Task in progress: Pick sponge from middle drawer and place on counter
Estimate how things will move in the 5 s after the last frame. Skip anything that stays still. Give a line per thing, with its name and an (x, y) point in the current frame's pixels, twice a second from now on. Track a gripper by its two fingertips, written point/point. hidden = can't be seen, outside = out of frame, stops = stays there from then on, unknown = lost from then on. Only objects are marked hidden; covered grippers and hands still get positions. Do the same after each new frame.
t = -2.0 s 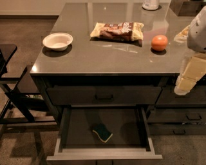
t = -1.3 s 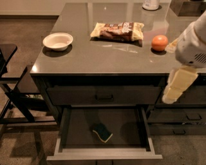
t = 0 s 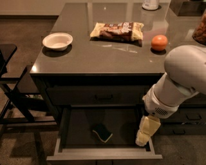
robot gripper with yellow fingers: (140, 144)/(144, 99) (135, 148)/(140, 105) (126, 151)/(132, 112) (114, 154)/(122, 119) (109, 156)/(117, 122) (101, 152)/(112, 123) (96, 150)/(108, 123) (95, 150)/(107, 124) (94, 149)/(106, 124) (92, 148)/(104, 125) (92, 146)/(105, 124)

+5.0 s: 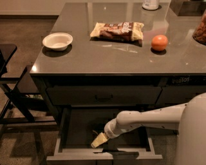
green and yellow sponge: (102, 133) (102, 133) (102, 132) (103, 132) (103, 131) (104, 130) (104, 130) (104, 129) (103, 128) (102, 126) (105, 125)
robot gripper with yellow fingers: (92, 146)/(105, 124) (95, 145)/(107, 125) (97, 143)/(107, 127) (99, 140)/(107, 128) (101, 138)/(107, 130) (102, 136)/(107, 130) (103, 135)/(107, 130) (103, 135)/(106, 130) (102, 134)/(105, 128) (101, 133)/(105, 126) (105, 131)/(108, 125)

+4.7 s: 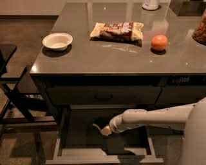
green and yellow sponge: (103, 126) (107, 124) (108, 123) (111, 122) (116, 118) (121, 113) (122, 109) (122, 104) (120, 93) (116, 80) (112, 68)
robot gripper with yellow fingers: (102, 132)/(106, 126) (106, 131)/(110, 124) (108, 131)/(111, 123) (111, 129)/(114, 122) (115, 126)/(120, 117) (120, 123)/(125, 112) (122, 120)/(127, 108) (122, 115)/(127, 102) (120, 103)/(125, 91) (116, 90)/(121, 78) (112, 77)/(118, 66)

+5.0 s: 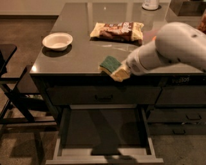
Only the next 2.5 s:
green and yellow sponge: (112, 68) (108, 60) (102, 56) stops
robot gripper with yellow fingers: (112, 77)/(118, 66) (108, 69)/(113, 59) (103, 63)/(108, 55) stops

